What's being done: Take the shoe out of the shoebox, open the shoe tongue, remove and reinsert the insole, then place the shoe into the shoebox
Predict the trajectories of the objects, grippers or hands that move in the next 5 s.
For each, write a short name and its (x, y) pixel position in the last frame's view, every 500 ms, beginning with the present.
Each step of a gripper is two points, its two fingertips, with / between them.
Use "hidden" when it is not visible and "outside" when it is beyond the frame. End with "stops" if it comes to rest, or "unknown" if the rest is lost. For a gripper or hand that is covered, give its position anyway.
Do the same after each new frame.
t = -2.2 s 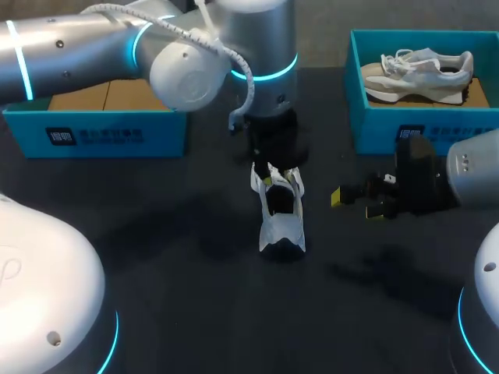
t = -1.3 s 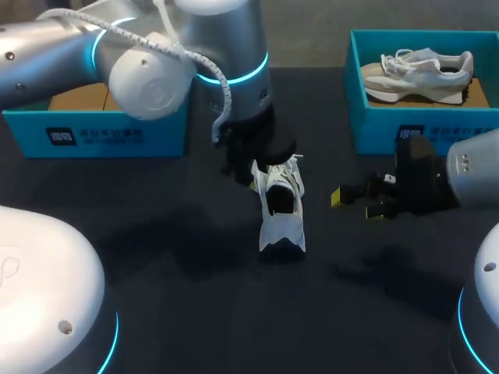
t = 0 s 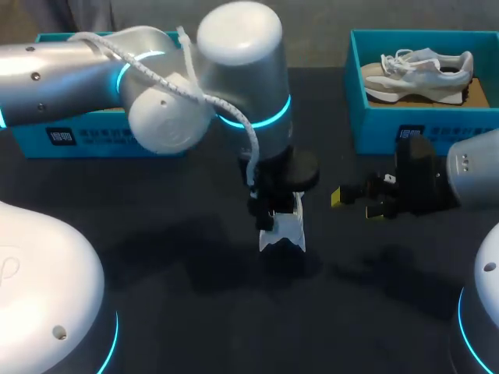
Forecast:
white sneaker with black logo: (279, 197) (279, 197) (279, 197) (279, 197) (279, 195) (277, 185) (275, 185) (273, 185) (272, 186) (271, 186) (269, 175)
robot's left gripper: (276, 191)/(268, 226) (288, 207)/(285, 245) (286, 218)/(286, 255) (289, 227)/(290, 251) (284, 227)/(285, 249) (282, 236)/(282, 240) (277, 236)/(277, 240) (275, 236)/(275, 240) (272, 243)/(272, 247) (267, 243)/(267, 247) (265, 238)/(264, 243)

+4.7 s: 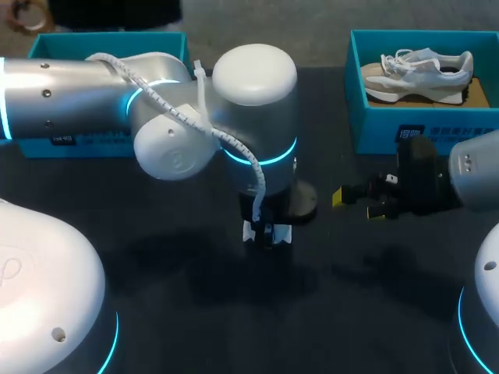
white sneaker with black logo: (271, 184) (269, 171) (267, 160) (266, 152) (265, 143) (251, 138) (220, 129) (178, 111) (129, 93) (87, 79) (59, 70)
robot's left gripper: (266, 242)/(265, 246) (264, 234)/(264, 239) (258, 222)/(257, 226) (254, 208)/(253, 213) (252, 204)/(250, 209) (241, 203)/(240, 208) (214, 188)/(213, 192) (161, 159)/(160, 163) (110, 139)/(108, 142) (59, 115)/(57, 118) (39, 106)/(37, 109)

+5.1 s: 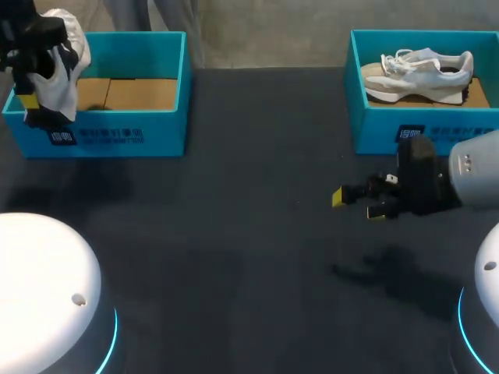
white sneaker with black logo: (57, 69) (37, 52) (27, 42) (29, 40) (30, 38) (32, 38) (44, 42) (58, 49) (65, 53) (68, 52) (66, 60)
robot's left gripper: (36, 104)/(34, 107) (12, 85)/(10, 87) (4, 73)/(2, 75) (10, 69)/(8, 71) (11, 67)/(9, 69) (10, 68)/(8, 70) outside outside outside stops

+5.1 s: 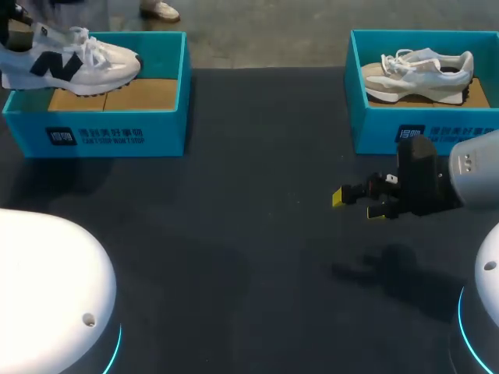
white sneaker with black logo: (66, 61) (75, 62) (84, 64) (92, 67) (99, 73) (102, 77) (101, 79) (100, 88) (99, 96) (100, 107) (101, 115)
robot's left gripper: outside (2, 49)/outside (13, 45)/(8, 44) (30, 54)/(26, 52) (40, 62)/(36, 61) (43, 64)/(39, 63) (40, 68)/(36, 66) (40, 78)/(36, 77) (38, 87)/(34, 85) (39, 99)/(34, 98) (43, 109)/(39, 107)

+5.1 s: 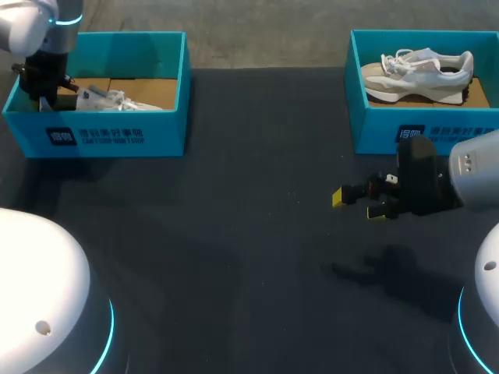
robot's left gripper: (44, 109)/(39, 108) (52, 113)/(37, 108) (63, 101)/(26, 90) (56, 79)/(16, 72) (49, 69)/(6, 66) (48, 66)/(3, 65) stops
robot's right gripper: (335, 202)/(367, 212) (335, 202)/(367, 212) (335, 202)/(367, 212) (335, 202)/(366, 212) (335, 202)/(366, 212) (335, 202)/(366, 212) (365, 193)/(399, 201) (408, 158)/(446, 169) (415, 145)/(456, 155) (430, 134)/(473, 142) (444, 102)/(489, 108)

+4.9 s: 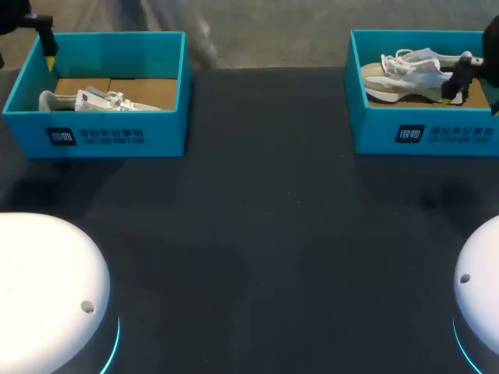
robot's right gripper: (445, 105)/(489, 112) (436, 88)/(478, 92) (431, 67)/(472, 70) (435, 63)/(476, 66) (440, 55)/(480, 57) (451, 51)/(489, 51) (452, 50)/(490, 51) (453, 55)/(489, 55) (450, 65)/(485, 66) (451, 73)/(481, 74) (458, 74)/(475, 74)

